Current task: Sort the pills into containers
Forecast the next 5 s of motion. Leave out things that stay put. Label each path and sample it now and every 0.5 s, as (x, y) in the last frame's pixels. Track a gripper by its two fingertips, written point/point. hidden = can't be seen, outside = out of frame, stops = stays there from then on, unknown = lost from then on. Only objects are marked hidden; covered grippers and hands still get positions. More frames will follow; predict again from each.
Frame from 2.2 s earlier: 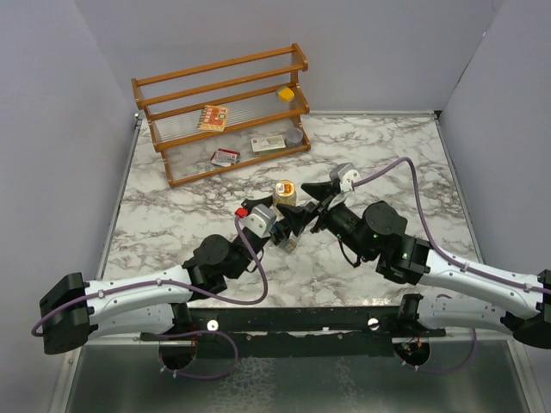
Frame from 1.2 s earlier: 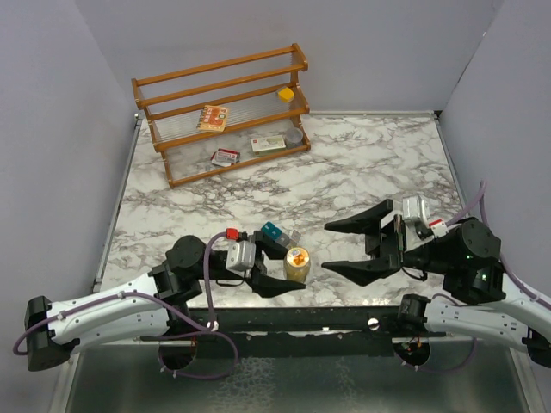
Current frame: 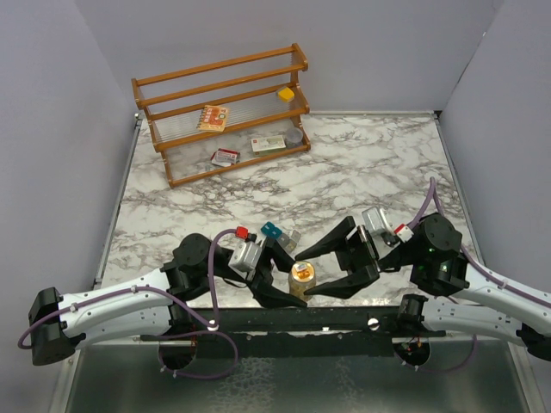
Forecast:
amber pill bottle: (302, 281) (300, 272) (297, 260) (289, 232) (286, 209) (284, 201) (283, 200) (278, 198) stops
robot's left gripper: (314, 280)/(308, 302) (315, 278)/(309, 300) (305, 255)/(306, 277) (293, 226)/(303, 243) (286, 204)/(300, 217) (279, 196)/(296, 206) stops
robot's right gripper: (305, 289)/(296, 258) (301, 282)/(296, 263) (295, 262)/(294, 244) (282, 231)/(286, 215) (278, 206)/(287, 194) (275, 195)/(286, 185) (275, 195)/(286, 185) (272, 201)/(291, 184) (269, 202)/(285, 187) (270, 201)/(281, 190) (271, 202)/(282, 191)

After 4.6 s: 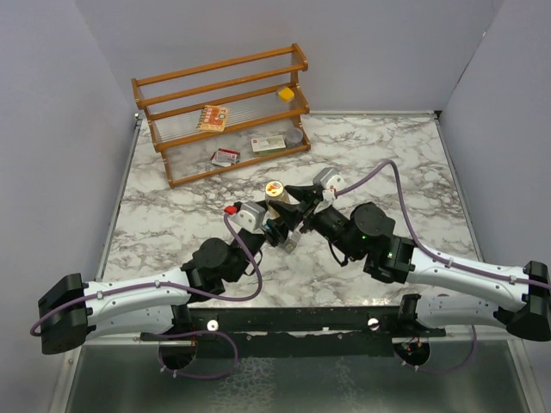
amber pill bottle: (277, 197) (275, 199) (275, 201) (278, 203) (282, 203) (292, 202) (311, 202) (336, 206) (333, 213) (331, 217) (330, 222)
robot's left gripper: (278, 198)/(294, 207) (277, 201)/(293, 210) (276, 202)/(291, 212) (281, 205)/(295, 217) (282, 206)/(298, 218) (277, 204)/(304, 228) (249, 210)/(278, 227) (253, 214)/(281, 231) (249, 214)/(277, 232) stops
robot's right gripper: (270, 201)/(281, 190) (271, 202)/(282, 191) (270, 203)/(280, 191) (264, 210)/(286, 188) (267, 207)/(279, 194) (271, 206)/(284, 193) (301, 203)/(316, 194) (326, 203)/(340, 198) (323, 216)/(336, 212) (321, 219)/(334, 215) (320, 237)/(344, 229)

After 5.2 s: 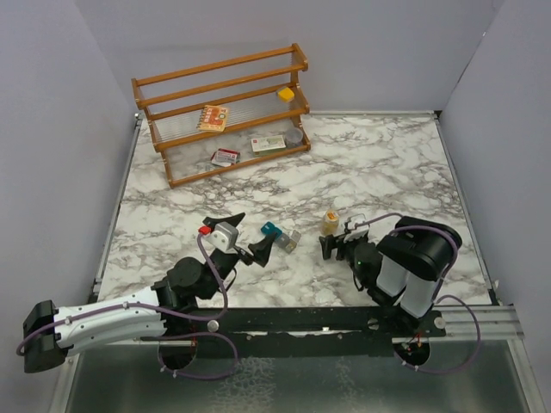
robot's left gripper: (247, 214)/(276, 232) (247, 215)/(276, 232) (241, 217)/(270, 231) (234, 228)/(263, 236) (232, 230)/(259, 235) (234, 231)/(260, 237) (247, 227)/(264, 231) (278, 222)/(278, 222) (282, 233)/(282, 233) (280, 240)/(280, 240) (281, 240)/(281, 240)
robot's right gripper: (319, 237)/(343, 229) (313, 227)/(338, 222) (318, 216)/(327, 213) (291, 232)/(307, 224) (288, 235)/(305, 227) (288, 233)/(299, 227) (291, 231)/(298, 228) (298, 228)/(303, 226) (302, 229)/(307, 227) stops

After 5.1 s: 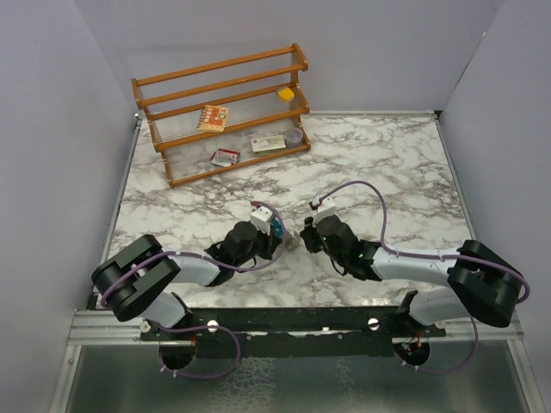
robot's left gripper: (281, 239)/(281, 239) (282, 237)/(282, 237) (283, 233)/(287, 235) (279, 231)/(286, 235) stops
robot's right gripper: (301, 232)/(305, 230) (299, 232)/(303, 230) (299, 232)/(303, 230) (299, 232)/(303, 230) (299, 232)/(303, 230) (299, 232)/(303, 230) (299, 231)/(303, 230) (298, 232)/(302, 230) (295, 234)/(299, 233) (291, 240)/(294, 239) (288, 244)/(290, 243)

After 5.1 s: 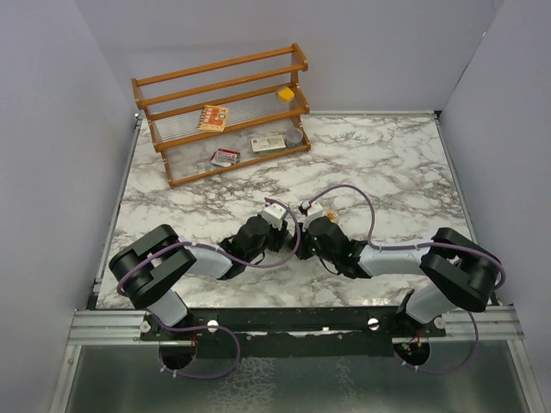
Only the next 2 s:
robot's left gripper: (281, 227)/(287, 231) (280, 227)/(286, 231) (279, 227)/(286, 231) (272, 216)/(283, 222) (237, 210)/(252, 214)
robot's right gripper: (288, 243)/(290, 243) (287, 243)/(289, 242) (289, 238)/(290, 238) (313, 197)/(331, 194) (372, 200)/(405, 209)

